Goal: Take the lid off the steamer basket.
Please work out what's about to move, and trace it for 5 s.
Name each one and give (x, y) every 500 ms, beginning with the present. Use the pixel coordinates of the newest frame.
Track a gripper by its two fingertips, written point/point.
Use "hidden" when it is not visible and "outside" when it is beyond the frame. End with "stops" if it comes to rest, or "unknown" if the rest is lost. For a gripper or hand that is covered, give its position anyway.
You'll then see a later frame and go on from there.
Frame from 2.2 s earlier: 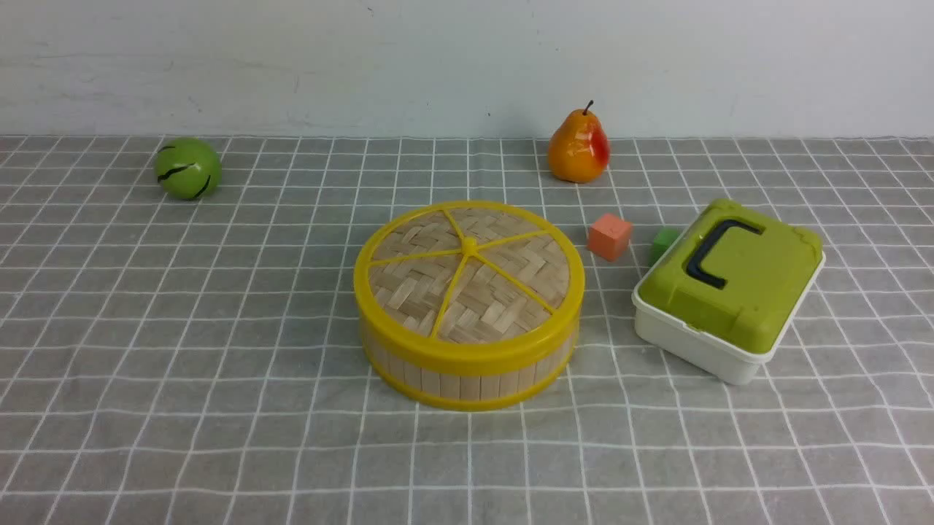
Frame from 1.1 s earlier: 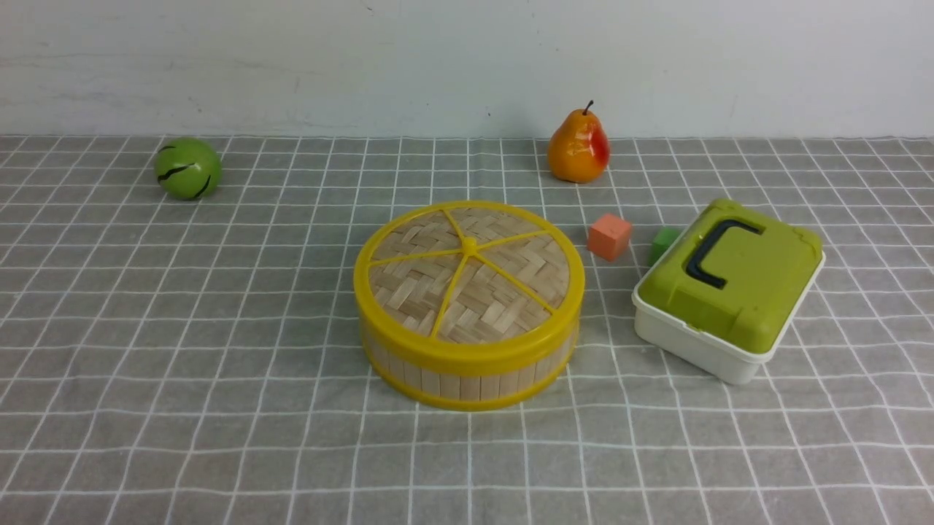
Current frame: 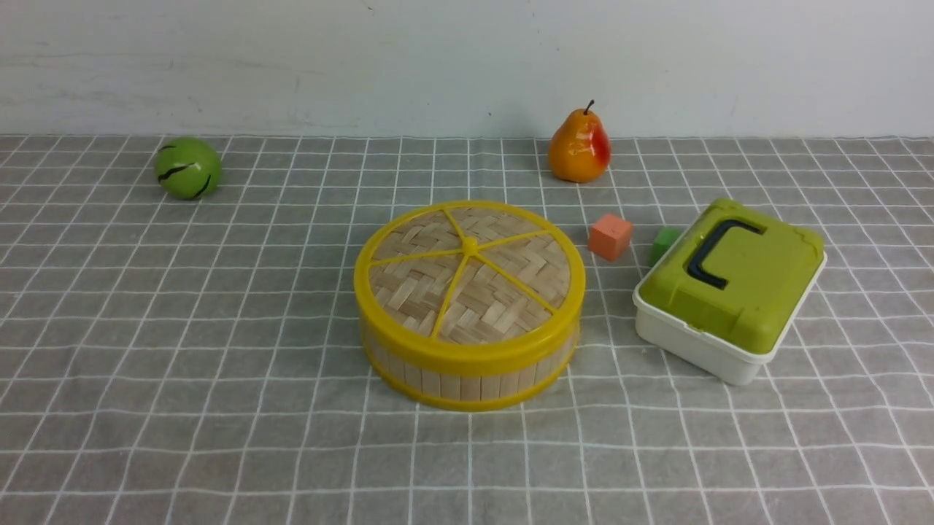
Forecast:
yellow-rimmed woven steamer lid: (470, 283) (470, 283) (470, 283) (470, 283) (470, 283) (470, 283) (470, 283) (470, 283) (462, 233) (351, 225) (198, 265)
robot's left gripper: outside (71, 6)/(71, 6) (382, 172)/(382, 172) (479, 212)/(508, 222) (464, 241)/(496, 253) (451, 239)/(484, 250) (463, 245)/(484, 251) (469, 239)/(482, 243) (464, 179)/(478, 183) (358, 100)/(373, 103) (186, 211)/(201, 211)

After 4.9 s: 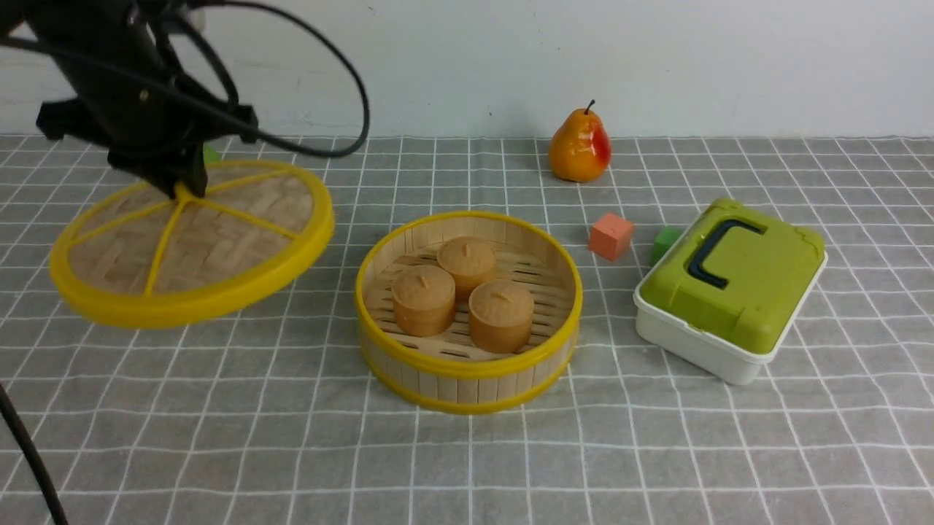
yellow-rimmed woven steamer lid: (191, 244) (223, 320) (231, 328) stops
robot's left gripper: (185, 180)/(201, 180) (227, 291)/(240, 290) (213, 276)/(248, 272) outside (39, 389)/(39, 389) (68, 499)/(68, 499) outside outside outside stops

